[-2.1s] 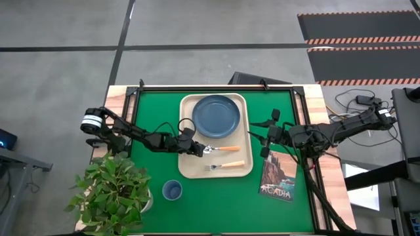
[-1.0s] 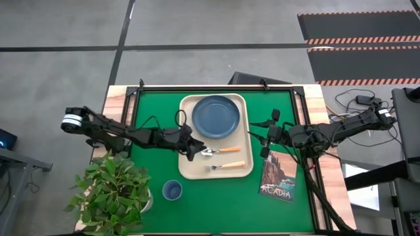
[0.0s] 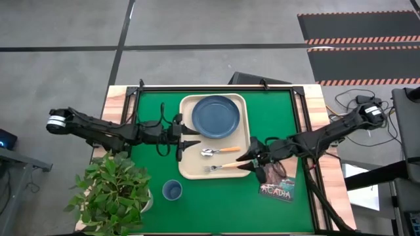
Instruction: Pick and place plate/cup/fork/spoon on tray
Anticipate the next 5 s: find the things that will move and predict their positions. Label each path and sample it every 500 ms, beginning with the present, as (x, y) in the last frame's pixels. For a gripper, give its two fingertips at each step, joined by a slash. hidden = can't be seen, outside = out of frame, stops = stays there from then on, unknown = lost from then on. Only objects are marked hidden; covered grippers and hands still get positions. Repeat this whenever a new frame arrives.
robot's left gripper: (200, 134)/(200, 141) (198, 131)/(198, 138) (196, 132)/(196, 138) (195, 131)/(196, 138) (189, 129)/(189, 136) stops
robot's right gripper: (237, 167)/(237, 161) (224, 172)/(224, 166) (230, 173)/(230, 167) (218, 173)/(218, 167) (188, 176)/(187, 170) (175, 181)/(176, 174) (175, 182)/(176, 173) (175, 183)/(176, 176) (175, 179)/(175, 179) (178, 178)/(178, 178) (178, 185)/(178, 179)

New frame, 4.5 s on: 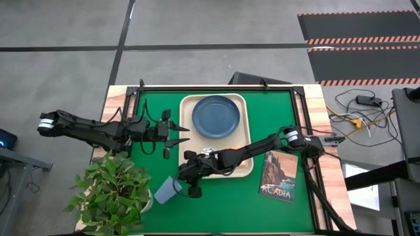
blue cup: (168, 189) (167, 188) (166, 187) (177, 178) (189, 162) (194, 154) (191, 157) stops
robot's left gripper: (189, 131)/(189, 138) (189, 131)/(189, 138) (189, 131)/(189, 138) (189, 131)/(189, 138) (189, 130)/(189, 137) (189, 130)/(189, 137) (189, 130)/(189, 137) (188, 130)/(188, 137) (187, 131)/(187, 137) (181, 131)/(182, 137) (180, 135)/(180, 141)
robot's right gripper: (178, 178)/(178, 178) (178, 185)/(178, 179) (171, 188)/(170, 182) (176, 184)/(176, 184) (197, 165)/(197, 165) (197, 161)/(197, 161) (196, 162)/(195, 158) (205, 159)/(204, 154) (227, 159)/(227, 156) (244, 161)/(244, 159) (242, 150)/(242, 148)

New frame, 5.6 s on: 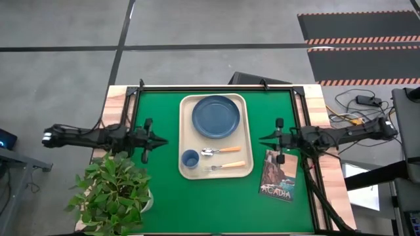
robot's left gripper: (168, 142)/(168, 142) (164, 151)/(164, 151) (166, 152)/(166, 152) (167, 153)/(167, 153) (168, 154)/(168, 154) stops

